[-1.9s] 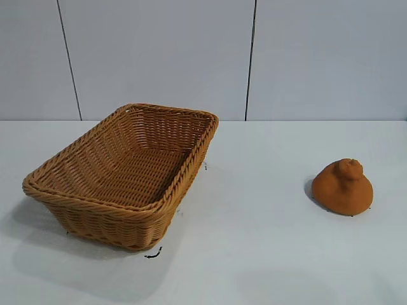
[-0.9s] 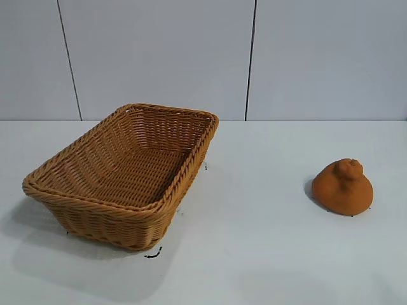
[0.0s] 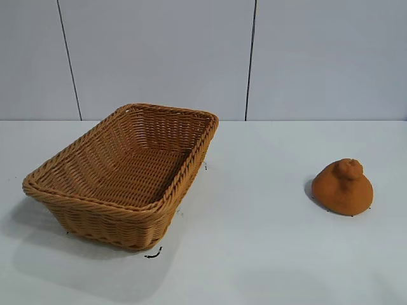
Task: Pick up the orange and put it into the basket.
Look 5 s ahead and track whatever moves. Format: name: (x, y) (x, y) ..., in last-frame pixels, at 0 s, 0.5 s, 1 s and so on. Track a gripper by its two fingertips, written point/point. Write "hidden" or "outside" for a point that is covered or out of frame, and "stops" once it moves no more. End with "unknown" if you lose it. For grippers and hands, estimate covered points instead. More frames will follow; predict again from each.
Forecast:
left gripper: outside outside outside (69, 84)/(0, 118) (75, 82)/(0, 127) (84, 118)/(12, 177) (102, 165)/(39, 225) (112, 187)/(55, 245) (115, 185)/(69, 245) (104, 199)/(75, 243) (89, 199)/(77, 223)

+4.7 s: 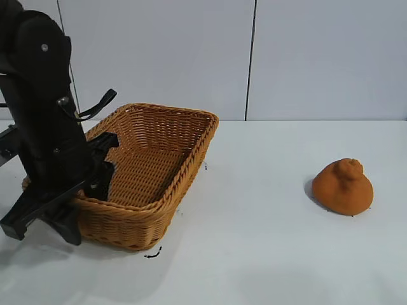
brown wicker basket: (125, 175) (133, 164) (155, 125) (167, 153) (172, 183) stops
left gripper: (97, 208)/(78, 243) (82, 189)/(76, 206) (72, 135)/(64, 151) (86, 151)/(66, 153) (98, 183)/(77, 181) (118, 179)/(63, 184) (119, 143)/(57, 154) (100, 121)/(37, 128) outside outside outside

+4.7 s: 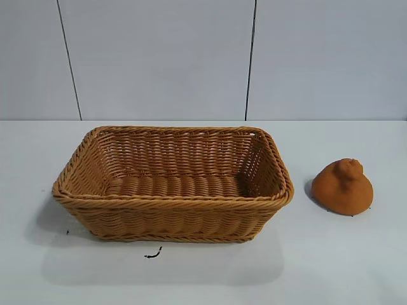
knobbed orange: (343, 187) (343, 187) (343, 187) (343, 187) (343, 187) (343, 187) (343, 187) (345, 176) (341, 127) (276, 89) (197, 126)
right gripper: outside outside outside outside (401, 78)/(406, 89) (358, 104)/(404, 112) (328, 166)/(386, 171) (334, 177)/(371, 173) (340, 130)/(359, 120) (275, 94)/(296, 82) (198, 132)/(216, 118)

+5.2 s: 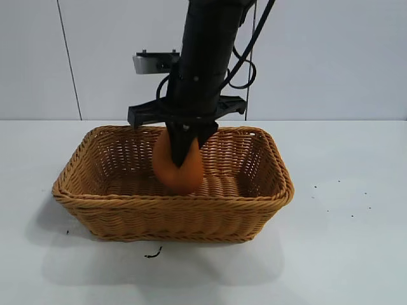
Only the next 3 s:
knobbed orange: (177, 161) (179, 177) (180, 181) stops
right gripper: (178, 166)/(194, 153) (193, 159)/(220, 148) (223, 114)/(268, 107) (296, 83)/(354, 83) (317, 85)/(376, 91) (395, 146)/(404, 156) outside

